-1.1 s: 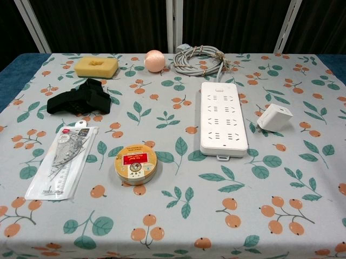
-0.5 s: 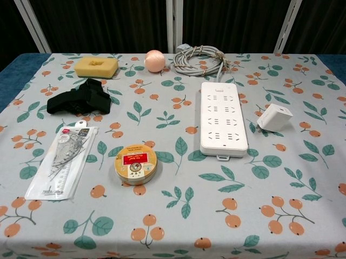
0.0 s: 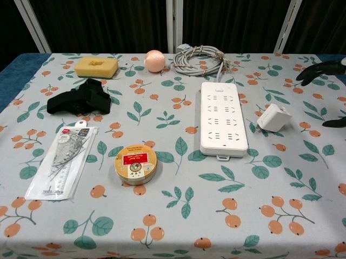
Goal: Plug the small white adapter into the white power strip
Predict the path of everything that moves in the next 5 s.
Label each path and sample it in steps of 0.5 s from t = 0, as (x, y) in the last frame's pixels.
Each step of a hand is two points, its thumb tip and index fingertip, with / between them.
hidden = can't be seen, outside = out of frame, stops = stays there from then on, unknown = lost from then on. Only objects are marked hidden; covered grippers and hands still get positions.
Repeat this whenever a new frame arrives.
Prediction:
small white adapter: (275, 118) (275, 118) (275, 118) (272, 106) (264, 78) (237, 79) (228, 82) (224, 84) (221, 86) (220, 89) (221, 90)
five-fingered robot hand: (323, 125)/(302, 85) (287, 126)/(277, 101) (282, 122)/(275, 105) (278, 109)/(276, 94) (270, 80)/(268, 65) (241, 80)/(237, 66) (231, 82)/(228, 68) (227, 84)/(224, 70) (223, 87)/(219, 73) (221, 92)/(216, 76) (223, 94)/(216, 78)

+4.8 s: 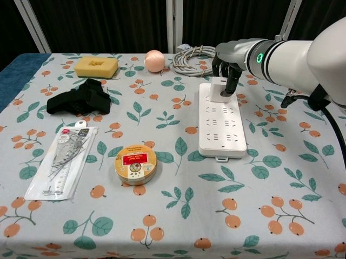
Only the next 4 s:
five-fingered robot hand: (222, 94)/(217, 77) (224, 94)/(215, 79) (231, 86)/(216, 69) (240, 66)/(226, 53) (203, 46)/(215, 50) (192, 54)/(206, 58) (181, 58)/(198, 60) (196, 32)/(209, 37) (268, 23)/(280, 16)

